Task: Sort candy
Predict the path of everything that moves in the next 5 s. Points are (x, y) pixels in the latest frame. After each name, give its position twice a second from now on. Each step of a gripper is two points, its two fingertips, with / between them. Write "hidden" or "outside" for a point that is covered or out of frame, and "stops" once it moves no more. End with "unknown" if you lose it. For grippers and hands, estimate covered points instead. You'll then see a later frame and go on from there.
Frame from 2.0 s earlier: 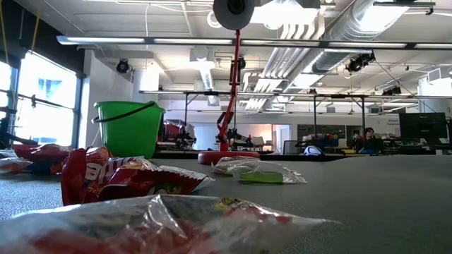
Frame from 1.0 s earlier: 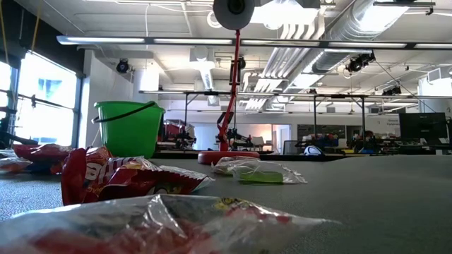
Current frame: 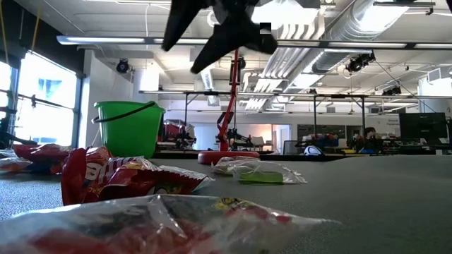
left gripper: outside outside outside outside (73, 57)/(69, 55) (80, 78)/(76, 75) (87, 115)/(80, 116) (91, 128)/(81, 131) (88, 147)/(78, 148) (86, 163)/(76, 163) (84, 164)/(78, 164)
right gripper: (165, 50)/(194, 73) (130, 61)/(171, 105) (116, 48)/(161, 95) (168, 32)/(202, 62) (219, 15)/(243, 29) (242, 21)/(256, 27) (246, 39)/(254, 40) (249, 45)/(254, 45) (251, 50)/(255, 49) (252, 54)/(256, 52) (252, 54)/(256, 52)

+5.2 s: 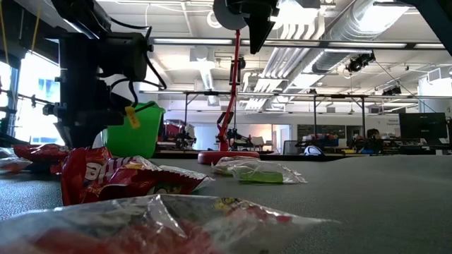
left gripper: (84, 164)/(80, 164) (82, 158)/(78, 157) (94, 115)/(91, 114) (107, 72)/(103, 71) outside outside outside outside outside outside (68, 75)/(55, 71)
right gripper: (252, 54)/(256, 52) (252, 54)/(256, 52) (252, 54)/(257, 53) (253, 54)/(257, 53) (251, 42)/(257, 44) (248, 26)/(257, 33) (251, 9)/(261, 18) (253, 2)/(265, 11) stops

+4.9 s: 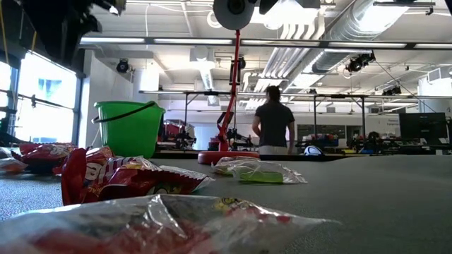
red Skittles bag: (47, 153) (47, 153) (47, 155) (48, 156) (49, 155) (56, 152) (65, 125) (70, 65) (60, 39) (43, 103) (25, 168)
red Skittles bag: (97, 157) (97, 157) (98, 156) (99, 155) (100, 154) (110, 158) stops
left gripper: (69, 64)/(56, 60) (61, 117)/(49, 113) (63, 138)/(53, 135) (65, 159)/(56, 157) (62, 158)/(58, 157) (70, 154)/(66, 152) (79, 128)/(75, 126) (83, 64)/(79, 62) (76, 6)/(71, 4) outside outside
right gripper: (252, 4)/(263, 14) (252, 4)/(262, 14) (251, 6)/(261, 17) (251, 8)/(261, 19) (251, 8)/(261, 20) (251, 8)/(260, 20) (251, 8)/(260, 20) (250, 9)/(259, 19) (250, 10)/(258, 19) (251, 13)/(256, 19) (251, 16)/(255, 18)

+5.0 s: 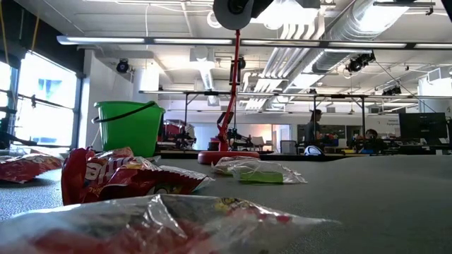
red Skittles bag: (25, 168) (25, 168) (25, 168) (25, 168) (25, 168) (17, 171) (21, 170) (34, 166) (47, 152) (63, 131) (82, 88)
left gripper: outside (92, 39)/(88, 37) (85, 71)/(73, 66) (77, 108)/(59, 100) (72, 135)/(52, 126) (44, 170)/(19, 168) (40, 169)/(30, 168) (59, 166)/(54, 164) (72, 151)/(67, 149) (85, 127)/(81, 126) (98, 83)/(93, 82)
right gripper: (251, 16)/(255, 18) (250, 10)/(257, 19) (251, 7)/(261, 19) outside outside outside outside outside outside outside outside

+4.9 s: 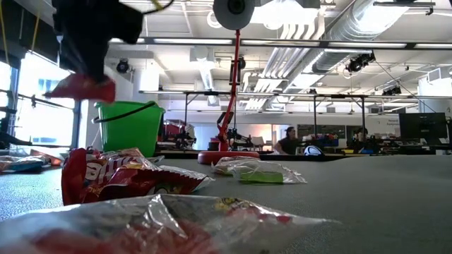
left gripper: (98, 83)/(93, 82) outside outside outside outside (107, 12)/(103, 11) (135, 88)/(131, 87) (138, 129)/(132, 130) (129, 138)/(124, 138) (125, 142)/(121, 142) (124, 146)/(120, 145)

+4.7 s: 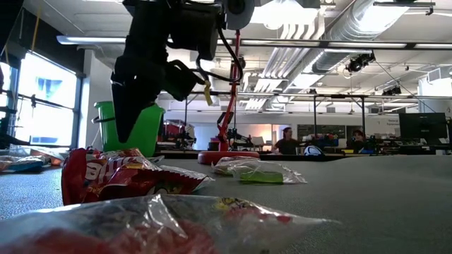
red Skittles bag: (117, 159) (115, 159) (114, 159) (112, 158) (119, 142) (119, 146) (119, 154) (121, 158) stops
left gripper: (125, 143)/(121, 142) (124, 148)/(120, 147) (122, 153)/(118, 152) (121, 158)/(117, 157) (127, 139)/(123, 138) (128, 143)/(123, 142) (130, 152)/(125, 151) (130, 156)/(126, 155) (130, 156)/(126, 155) (133, 157)/(128, 155) (133, 160)/(128, 158)

